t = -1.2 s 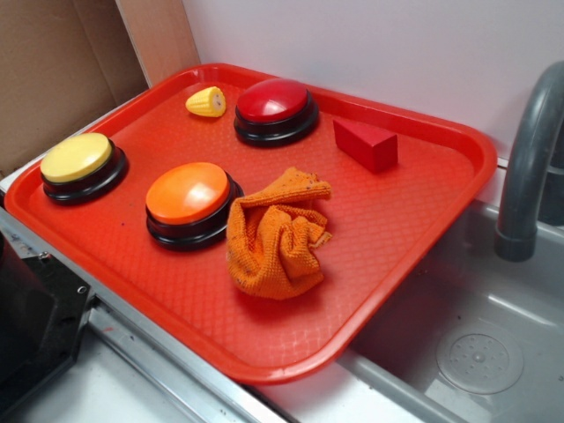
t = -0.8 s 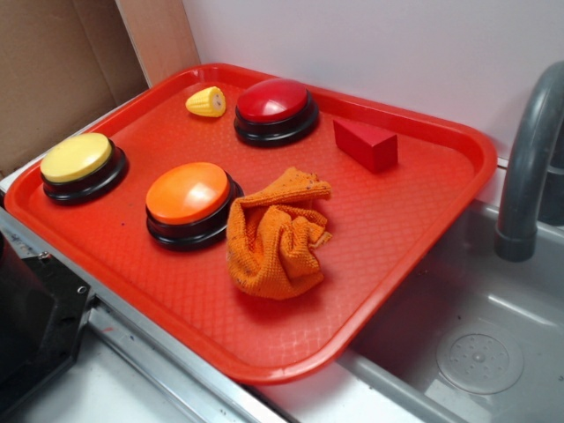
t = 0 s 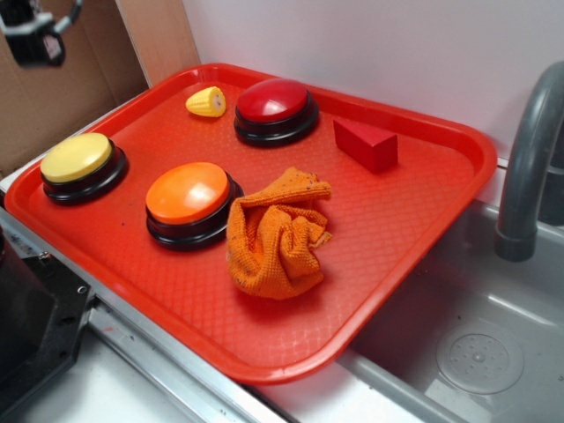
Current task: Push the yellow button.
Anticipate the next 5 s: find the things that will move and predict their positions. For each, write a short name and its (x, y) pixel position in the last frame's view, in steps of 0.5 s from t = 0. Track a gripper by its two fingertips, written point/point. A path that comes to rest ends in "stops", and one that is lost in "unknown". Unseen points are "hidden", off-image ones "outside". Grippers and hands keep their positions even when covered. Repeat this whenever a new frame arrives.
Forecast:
robot's right gripper: outside/(51, 71) (1, 106)/(59, 115) (11, 102)/(61, 115) (43, 116)/(93, 127) (79, 139)/(127, 148) (74, 146)/(123, 149) (27, 117)/(81, 119) (9, 112)/(64, 113) (3, 92)/(57, 94) (2, 80)/(54, 79) outside/(48, 66)

